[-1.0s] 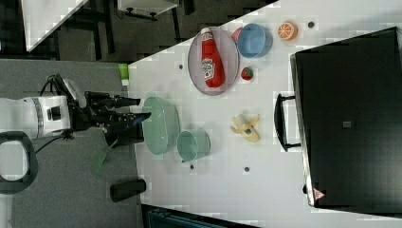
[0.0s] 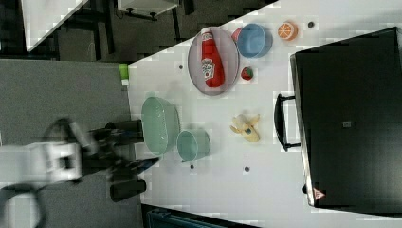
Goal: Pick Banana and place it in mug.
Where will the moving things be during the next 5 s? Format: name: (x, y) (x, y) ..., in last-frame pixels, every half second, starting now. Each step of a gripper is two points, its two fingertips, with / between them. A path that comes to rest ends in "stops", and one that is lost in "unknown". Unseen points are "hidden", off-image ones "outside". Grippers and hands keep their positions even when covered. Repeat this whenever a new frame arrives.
peeled yellow toy banana: (246, 128) (246, 128) (246, 128) (246, 128) (247, 127) (248, 126) (246, 127) (208, 134) (177, 136) (162, 141) (164, 150)
black robot gripper: (144, 161)/(159, 159) (179, 152)/(191, 149) (214, 142)/(223, 139) (244, 133)/(250, 131) (244, 133)/(249, 131) (243, 132)/(248, 131) (241, 132)/(246, 132) (204, 139)/(209, 141) (171, 140)/(177, 142) (156, 144)/(162, 146) (158, 152)/(164, 154)

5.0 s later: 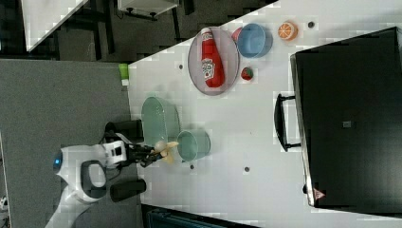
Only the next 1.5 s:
peeled yellow toy banana: (165, 151) (177, 149) (185, 146) (190, 145)
black robot gripper: (158, 152)/(164, 155) (162, 148)/(170, 155) (161, 140)/(170, 153) (160, 135)/(171, 152)

